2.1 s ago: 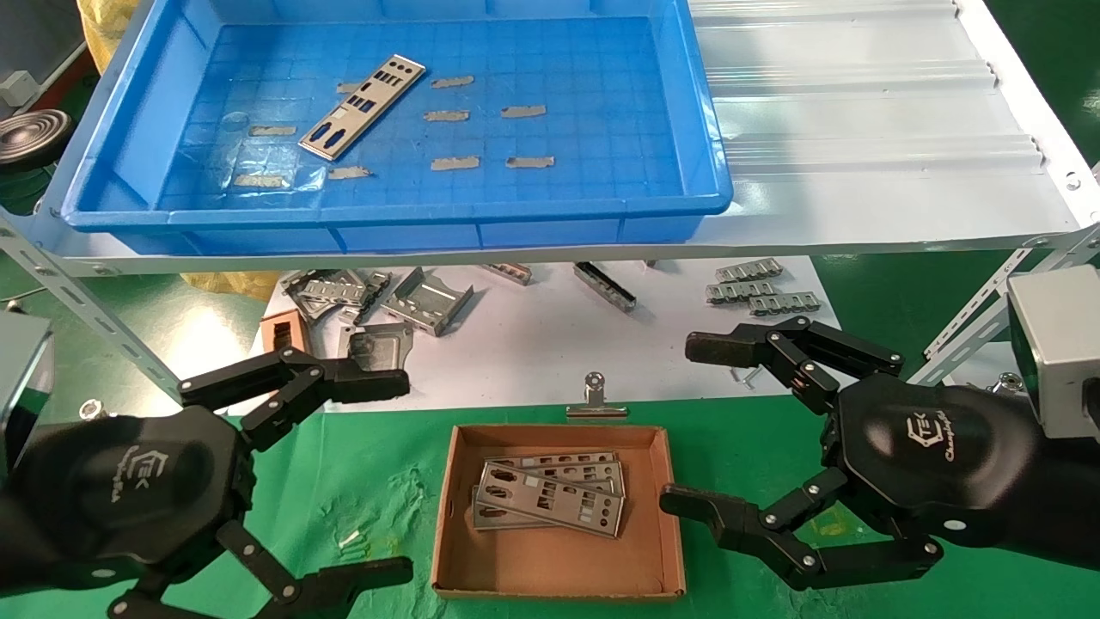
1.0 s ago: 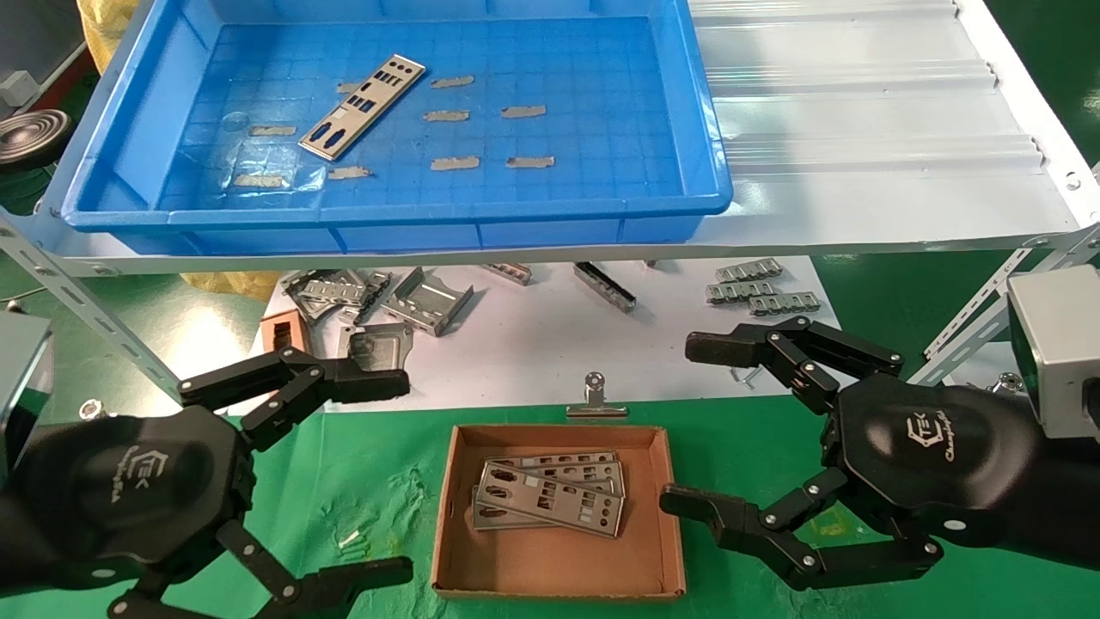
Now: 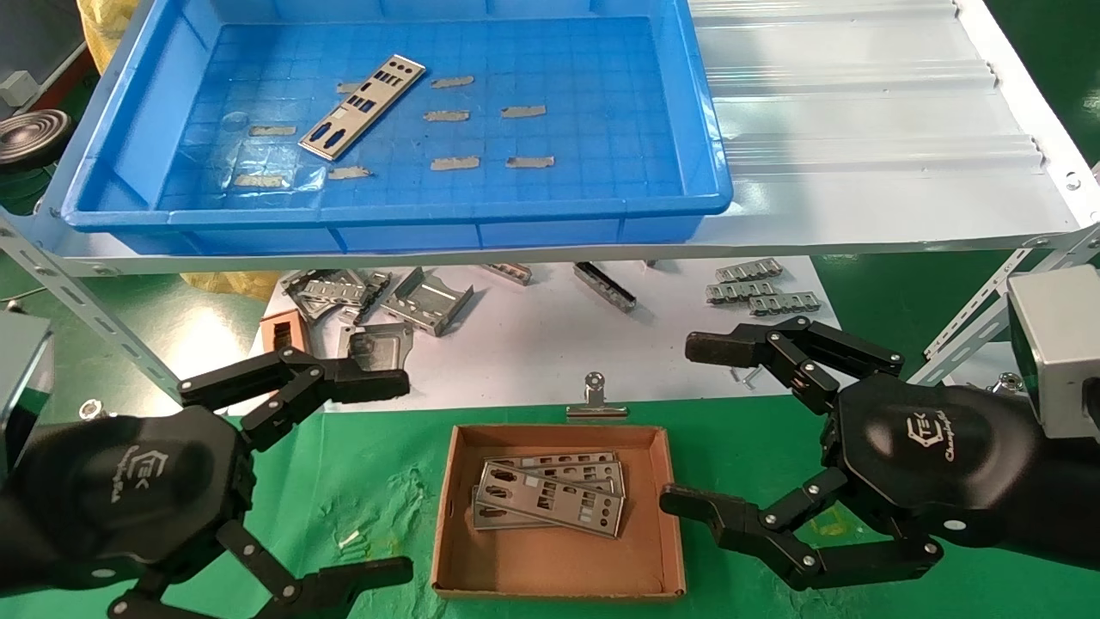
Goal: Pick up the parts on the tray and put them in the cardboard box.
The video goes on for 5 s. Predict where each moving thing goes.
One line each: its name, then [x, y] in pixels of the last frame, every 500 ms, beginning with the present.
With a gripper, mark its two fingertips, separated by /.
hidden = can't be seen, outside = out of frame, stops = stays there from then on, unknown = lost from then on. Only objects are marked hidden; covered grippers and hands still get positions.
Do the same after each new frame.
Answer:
perforated metal plate: [363, 107] [363, 107] [363, 107] [363, 107] [363, 107] [363, 107] [363, 107] [363, 107] [363, 107] [364, 95] [365, 74]
robot's left gripper: [398, 552]/[397, 403] [398, 552]/[397, 403] [398, 552]/[397, 403] [398, 552]/[397, 403] [398, 552]/[397, 403] [398, 544]/[397, 396] [419, 274]/[389, 183] [392, 91]/[338, 43] [406, 118]/[354, 76] [410, 117]/[360, 78] [407, 108]/[370, 78]
robot's right gripper: [672, 494]/[686, 341] [672, 494]/[686, 341] [672, 494]/[686, 341] [669, 490]/[684, 343] [657, 466]/[669, 357] [647, 428]/[653, 384] [647, 410]/[648, 400] [647, 409]/[648, 401] [647, 415]/[649, 395] [650, 445]/[659, 371] [663, 479]/[677, 349]

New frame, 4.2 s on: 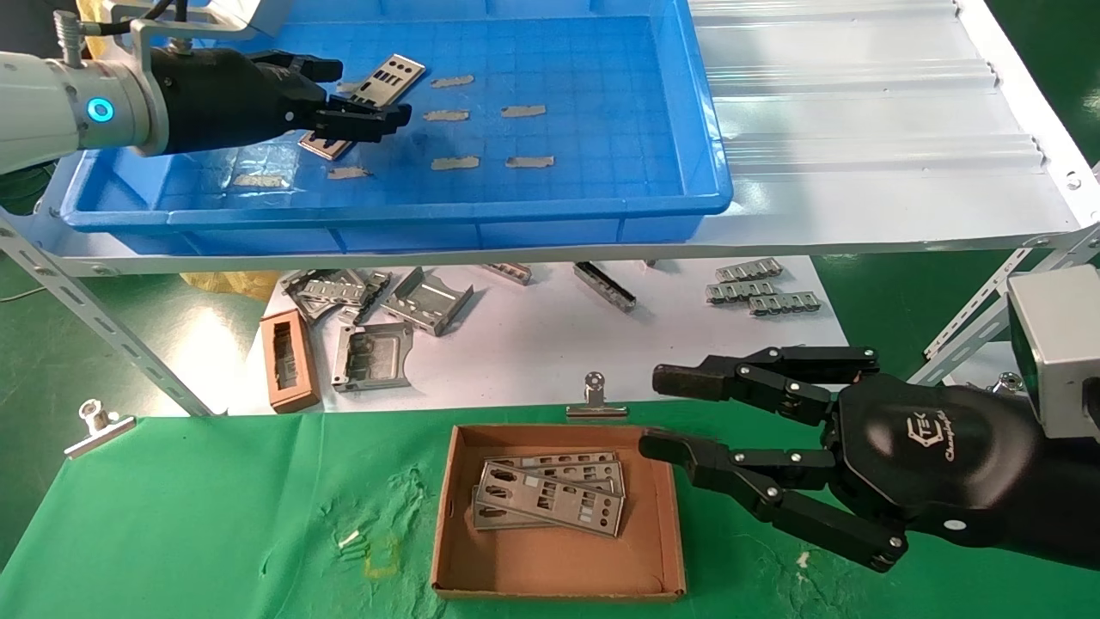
perforated metal plate: [363, 107] [364, 85] [366, 64] [368, 43] [491, 188] [478, 330] [483, 435] [548, 485] [571, 507] [547, 495] [545, 502]
robot's left gripper: [408, 117]/[356, 76] [410, 116]/[364, 80] [403, 84]/[374, 61] [407, 30]/[388, 13] [492, 125]/[482, 95] [541, 411]/[544, 372] [585, 503]/[588, 469] [619, 549]/[625, 515] [601, 533]/[607, 504] [582, 514]/[587, 484] [590, 522]/[596, 467]
robot's right gripper: [647, 426]/[652, 386] [655, 462]/[667, 359] [668, 488]/[682, 344] stops

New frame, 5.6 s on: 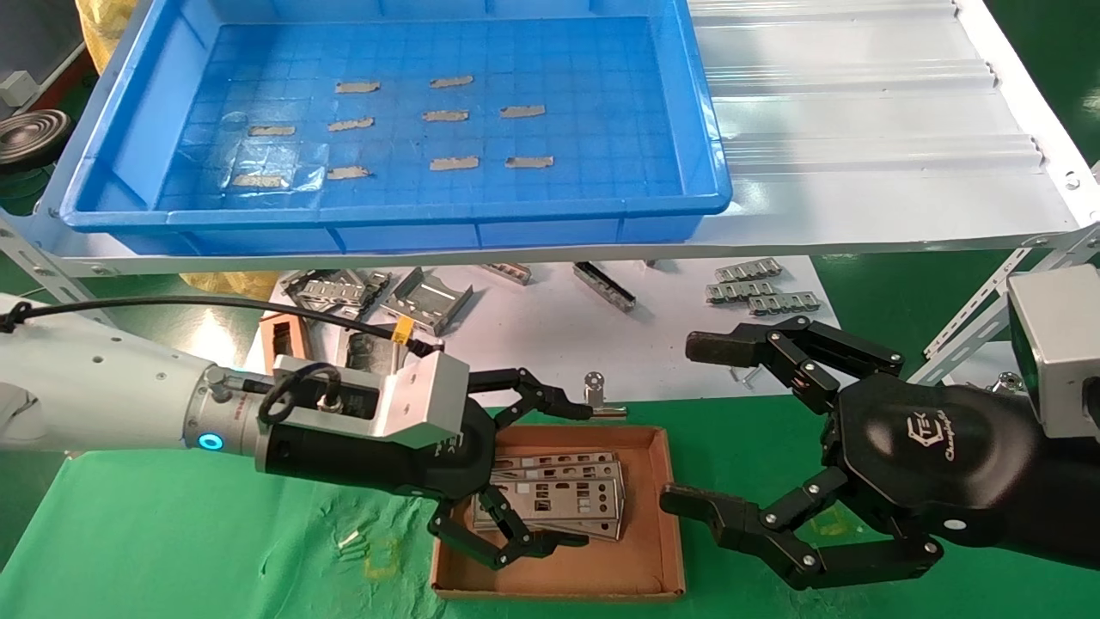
robot's left gripper: [581, 529]/[586, 432] [565, 521]/[565, 415] [527, 507]/[521, 395] [474, 507]/[467, 386] [416, 535]/[413, 395] [392, 560]/[392, 406] [396, 554]/[396, 404] stops

